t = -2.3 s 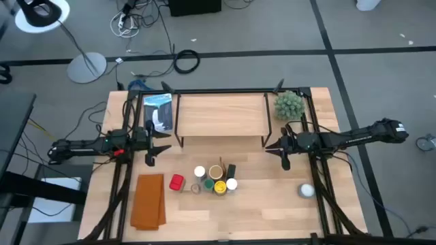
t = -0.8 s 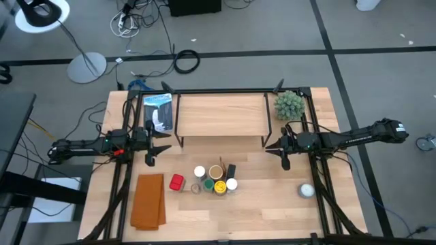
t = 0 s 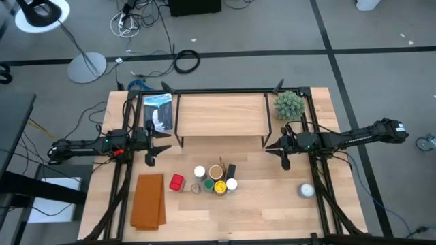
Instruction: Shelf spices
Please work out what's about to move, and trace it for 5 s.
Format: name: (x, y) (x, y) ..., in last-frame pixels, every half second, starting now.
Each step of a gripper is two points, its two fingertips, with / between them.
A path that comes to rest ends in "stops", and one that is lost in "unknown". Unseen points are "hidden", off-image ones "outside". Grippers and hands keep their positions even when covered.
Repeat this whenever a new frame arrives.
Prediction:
robot's left gripper: (171, 136)/(172, 146) (171, 136)/(172, 146) (171, 136)/(172, 146) (171, 136)/(172, 146) (171, 136)/(172, 146) (171, 136)/(171, 146) (167, 127)/(168, 136) (165, 126)/(165, 134) (158, 133)/(154, 143) (157, 128)/(155, 137) (158, 125)/(156, 132)

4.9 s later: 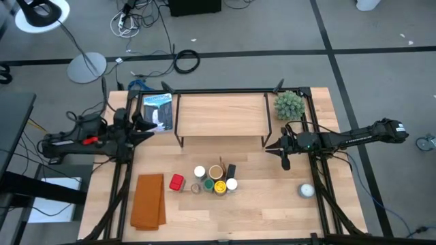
robot's left gripper: (158, 125)/(156, 132) (158, 124)/(155, 131) (163, 121)/(164, 129) (176, 136)/(179, 145) (174, 155)/(179, 164) (173, 173)/(179, 181) (172, 179)/(178, 187) (175, 174)/(183, 182) (173, 172)/(185, 184) (177, 176)/(189, 189) (165, 175)/(180, 184)

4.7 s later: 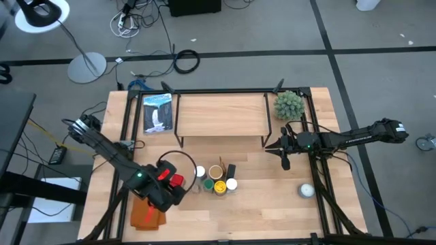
robot's left gripper: (167, 177)/(181, 188) (170, 176)/(184, 185) (173, 177)/(186, 187) (172, 178)/(186, 187) (172, 179)/(185, 188) (172, 180)/(184, 188) (173, 179)/(184, 188) (173, 179)/(184, 187) (174, 180)/(183, 186) (178, 181)/(186, 189) (174, 174)/(181, 183)

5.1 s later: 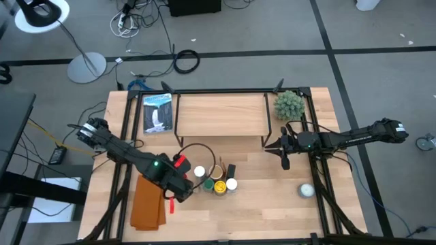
red-lidded spice jar: (181, 181) (188, 178) (200, 139) (195, 120) (195, 104) (197, 99) stops
robot's left gripper: (177, 172)/(184, 182) (194, 153)/(198, 165) (198, 132)/(200, 143) (194, 113)/(195, 124) (194, 97)/(196, 107) (196, 92)/(197, 102) stops

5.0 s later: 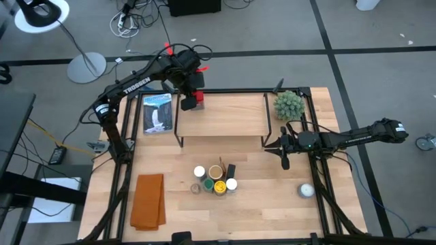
robot's left gripper: (197, 93)/(198, 103) (198, 84)/(199, 96) (201, 97)/(202, 108) (198, 105)/(201, 118) (187, 125)/(191, 137) (189, 142)/(192, 155) stops

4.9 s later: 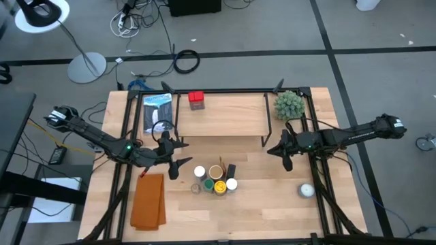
robot's right gripper: (267, 153)/(267, 152) (268, 161)/(268, 161) (252, 169)/(252, 169) (236, 170)/(236, 170) (230, 177)/(230, 174) (231, 186)/(231, 173) (230, 192)/(230, 177) (232, 193)/(232, 179) (232, 191)/(232, 181) (235, 192)/(234, 181) (237, 186)/(237, 175)

